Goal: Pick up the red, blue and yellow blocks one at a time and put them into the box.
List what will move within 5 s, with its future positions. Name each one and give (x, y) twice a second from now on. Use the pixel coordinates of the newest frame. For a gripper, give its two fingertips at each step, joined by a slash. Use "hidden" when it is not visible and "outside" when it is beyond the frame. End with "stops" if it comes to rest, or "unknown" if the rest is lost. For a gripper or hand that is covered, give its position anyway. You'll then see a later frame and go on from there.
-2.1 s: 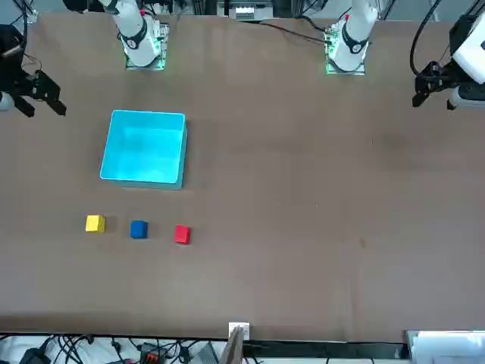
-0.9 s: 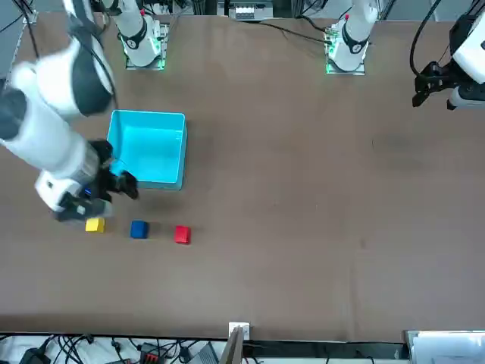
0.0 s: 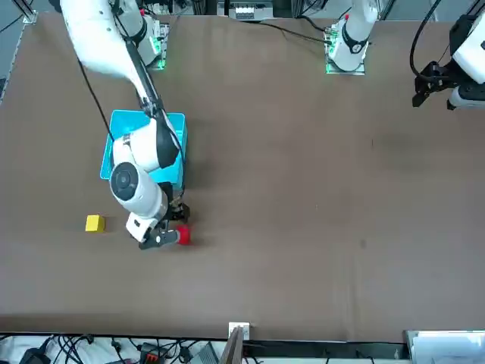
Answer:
red block: (183, 235) (183, 235) (183, 235) (183, 235) (183, 235) (183, 237) (176, 231) (164, 183) (159, 149) (163, 135) (164, 133)
left gripper: (187, 219)/(167, 221) (190, 226)/(170, 228) (192, 231)/(171, 233) (194, 234)/(172, 235) (194, 236)/(173, 236) (191, 237)/(174, 234) (184, 231)/(167, 228) (174, 184)/(156, 180) (168, 149)/(151, 146) (171, 136)/(154, 133) (174, 133)/(156, 131)

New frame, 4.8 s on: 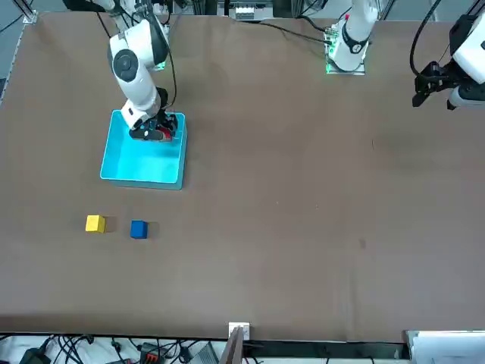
red block: (164, 133) (164, 133) (161, 140) (159, 145) stops
blue block: (139, 229) (139, 229) (139, 229) (139, 229) (139, 229) (139, 229) (139, 229) (139, 229) (139, 229) (139, 230) (136, 208)
left gripper: (174, 133)/(156, 131) (174, 133)/(156, 131) (171, 136)/(151, 135) (161, 149)/(140, 147) (145, 197)/(122, 196) (151, 226)/(127, 225) (152, 231)/(130, 232) (149, 230)/(129, 232) (150, 229)/(129, 231) (148, 228)/(130, 231) (145, 206)/(128, 208)

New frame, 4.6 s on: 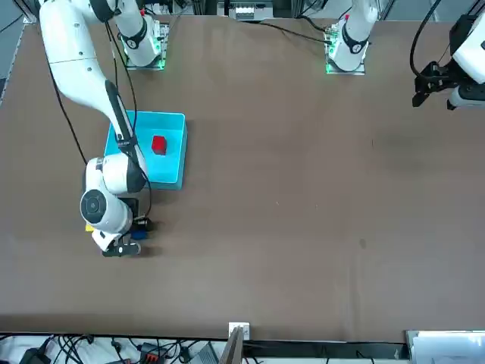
blue block: (139, 231) (135, 200) (132, 170) (133, 147) (141, 147) (145, 146) (147, 148) (150, 150) stops
left gripper: (148, 228)/(130, 231) (144, 198)/(127, 201) (141, 168)/(124, 170) (142, 145)/(124, 147) (150, 144)/(133, 146) (153, 143)/(136, 146) (155, 143)/(137, 146) (158, 144)/(138, 147) (142, 154)/(121, 157) (118, 173)/(97, 175) (98, 200)/(76, 204)

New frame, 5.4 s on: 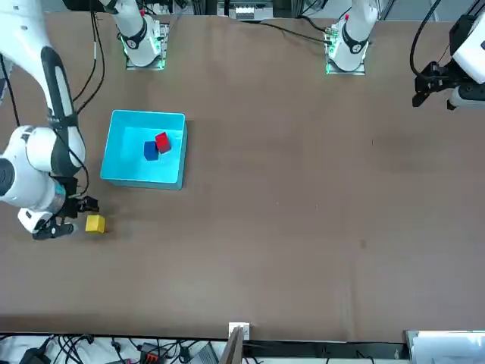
yellow block: (95, 224) (95, 224) (95, 224) (95, 225) (94, 223) (97, 206) (106, 167) (116, 136) (121, 133) (124, 132) (133, 147)
left gripper: (98, 210)/(76, 215) (99, 218)/(78, 224) (105, 220)/(84, 225) (105, 221)/(86, 225) (104, 220)/(85, 224) (106, 204)/(87, 207) (115, 165)/(97, 167) (124, 135)/(106, 137) (128, 132)/(112, 133) (132, 131)/(115, 133) (134, 131)/(113, 133)

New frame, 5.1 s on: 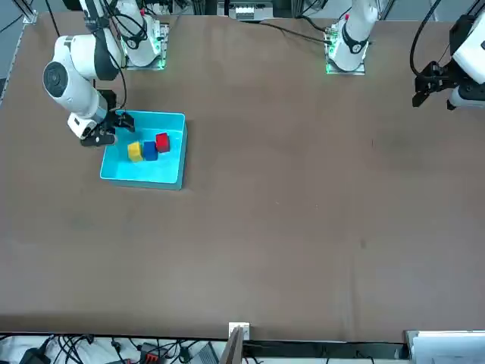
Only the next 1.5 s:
left gripper: (134, 130)/(112, 133) (120, 136)/(96, 139) (95, 128)/(66, 132) (74, 119)/(42, 123)

